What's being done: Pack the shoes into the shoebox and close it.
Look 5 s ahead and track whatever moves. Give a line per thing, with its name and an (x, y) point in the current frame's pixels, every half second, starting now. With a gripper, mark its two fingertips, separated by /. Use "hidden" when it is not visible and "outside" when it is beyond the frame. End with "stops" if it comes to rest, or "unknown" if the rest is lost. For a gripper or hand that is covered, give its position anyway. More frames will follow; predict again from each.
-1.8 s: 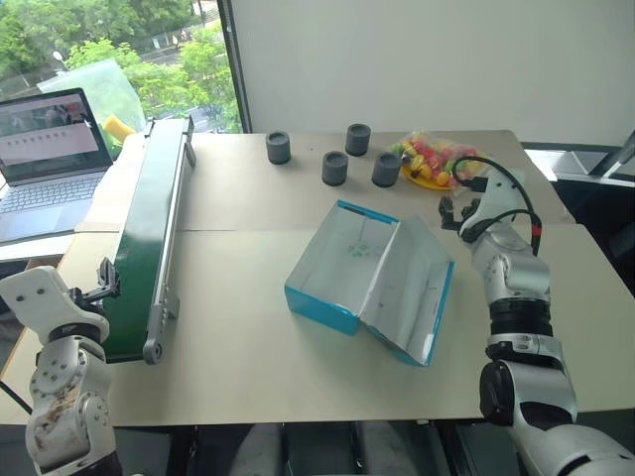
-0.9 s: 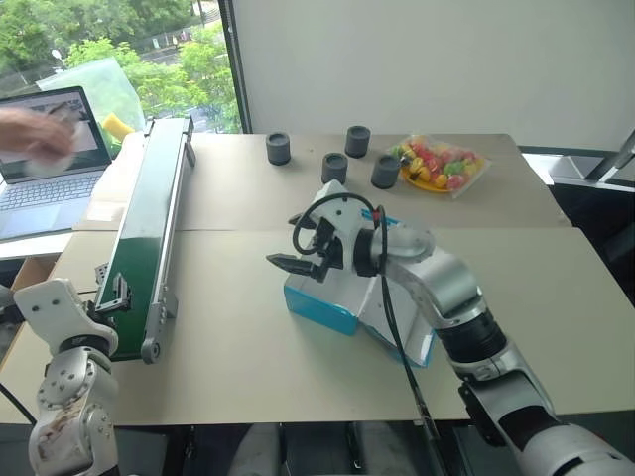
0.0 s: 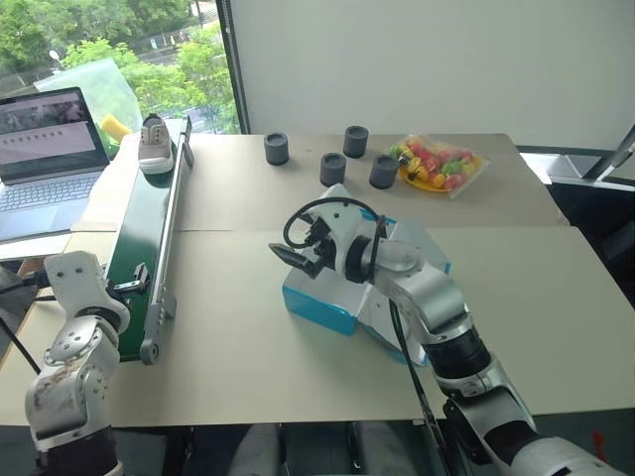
grey sneaker with white sole: (155, 146) (147, 177) (139, 209) (131, 243) (115, 231) (224, 203) (275, 178) (293, 197) (295, 198) (334, 164) (356, 224)
left gripper: (83, 267)/(143, 265) (86, 270)/(145, 269) (89, 272)/(146, 274) (94, 275)/(150, 279) (95, 263)/(141, 264) (196, 243)/(238, 244) (242, 215)/(285, 224) (258, 227)/(300, 240) (254, 227)/(305, 242) (256, 245)/(299, 272) (278, 251)/(312, 287)
right gripper: (268, 245)/(296, 216) (270, 244)/(298, 216) (271, 243)/(301, 216) (272, 241)/(303, 215) (272, 223)/(305, 208) (295, 178)/(304, 207) (268, 203)/(284, 225) (285, 182)/(296, 209) (293, 192)/(301, 208) (337, 161)/(344, 179) (357, 216)/(364, 226)

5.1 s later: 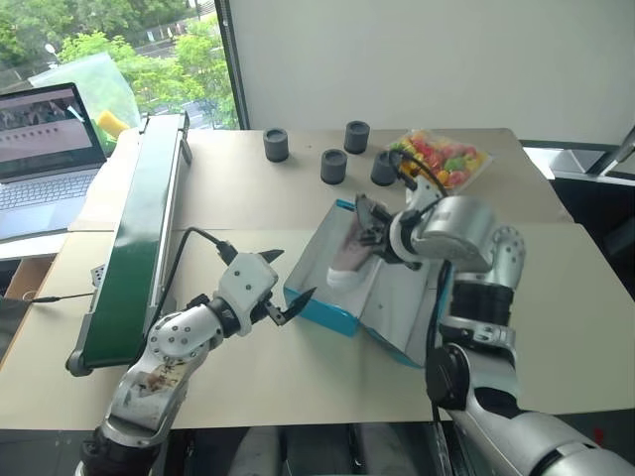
grey sneaker with white sole: (357, 246) (362, 274) (358, 288) (348, 284) stops
grey sneaker with white sole: hidden hidden hidden hidden hidden hidden (91, 90) (149, 128) (156, 155) (151, 185) (143, 218)
blue shoebox with hinged lid: (366, 282) (374, 291) (373, 293) (366, 288) stops
left gripper: (284, 251)/(316, 288) (286, 255)/(318, 294) (288, 257)/(318, 296) (257, 252)/(293, 284) (116, 252)/(173, 253) (70, 258)/(130, 250) (65, 258)/(124, 250) (74, 260)/(133, 254) (84, 262)/(144, 260) (90, 265)/(151, 266) (88, 270)/(148, 273)
right gripper: (357, 237)/(365, 244) (353, 261)/(361, 253) (345, 245)/(354, 233) (326, 204)/(338, 194) (292, 273)/(302, 234) (274, 279)/(292, 240) (274, 267)/(295, 231) (277, 262)/(300, 227) (278, 258)/(303, 224) (273, 254)/(299, 220) (269, 249)/(297, 218)

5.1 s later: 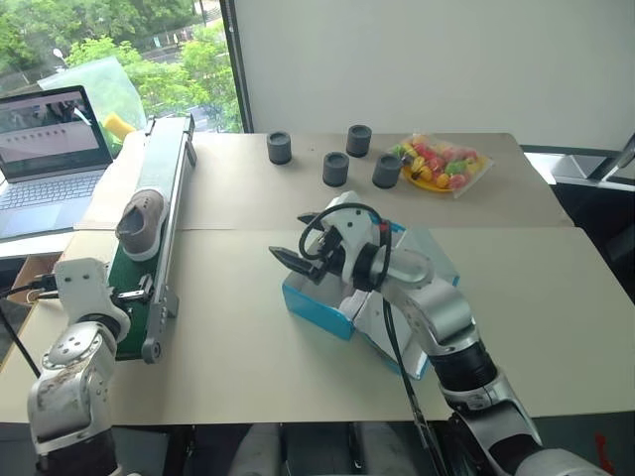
grey sneaker with white sole: (352, 284) (352, 284) (352, 284) (348, 284) (348, 284) (348, 284) (353, 283) (351, 283) (342, 281) (330, 279) (330, 276)
grey sneaker with white sole: (142, 224) (135, 260) (158, 192) (286, 198) (307, 226) (306, 220) (339, 181) (354, 226) (327, 258) (308, 268) (300, 269)
blue shoebox with hinged lid: (370, 288) (370, 288) (370, 288) (365, 288) (365, 288) (365, 288) (365, 288) (365, 288) (356, 284) (346, 279) (346, 276)
left gripper: (87, 271)/(148, 275) (107, 275)/(156, 280) (135, 220)/(177, 224) (254, 222)/(295, 230) (278, 242)/(316, 258) (279, 236)/(327, 255) (282, 259)/(321, 278) (268, 258)/(308, 283) (273, 265)/(308, 297) (274, 273)/(306, 312) (276, 276)/(307, 316)
right gripper: (268, 248)/(297, 217) (271, 245)/(302, 215) (278, 215)/(297, 225) (296, 213)/(308, 241) (300, 185)/(312, 214) (291, 196)/(306, 218) (331, 166)/(338, 188) (352, 212)/(361, 224) (320, 243)/(332, 250) (298, 249)/(309, 254) (299, 222)/(309, 227)

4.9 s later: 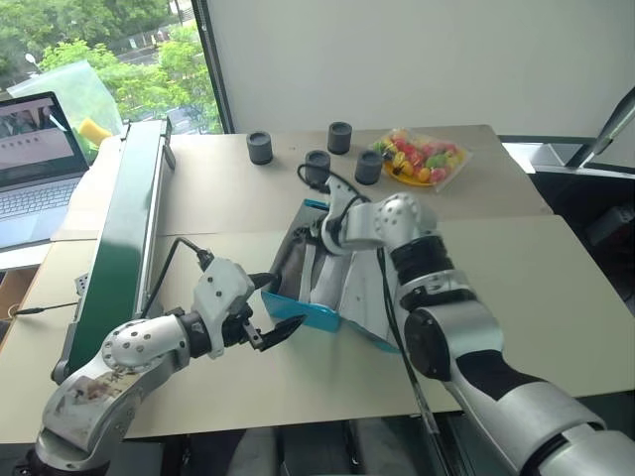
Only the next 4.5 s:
grey sneaker with white sole: (329, 277) (332, 276) (331, 276) (336, 266) (340, 257) (344, 250) hidden hidden hidden hidden
grey sneaker with white sole: (300, 269) (301, 269) (300, 269) (306, 264) (313, 259) (318, 255) hidden hidden hidden hidden
blue shoebox with hinged lid: (345, 276) (348, 276) (348, 276) (357, 261) (366, 246) (359, 228) (339, 239) (337, 245) (337, 247) (341, 248)
left gripper: (276, 277)/(307, 316) (278, 275)/(309, 314) (281, 274)/(311, 313) (282, 271)/(311, 311) (284, 269)/(312, 310) (283, 267)/(311, 307) (279, 268)/(311, 306) (274, 269)/(307, 304) (269, 268)/(305, 300) (239, 259)/(282, 280)
right gripper: (295, 234)/(306, 238) (315, 174)/(322, 182) (371, 396)/(383, 380) (390, 347)/(401, 336) (408, 299)/(419, 292) (424, 204)/(434, 203) (315, 192)/(326, 191) (280, 216)/(295, 208) (279, 230)/(295, 219) (319, 180)/(333, 193)

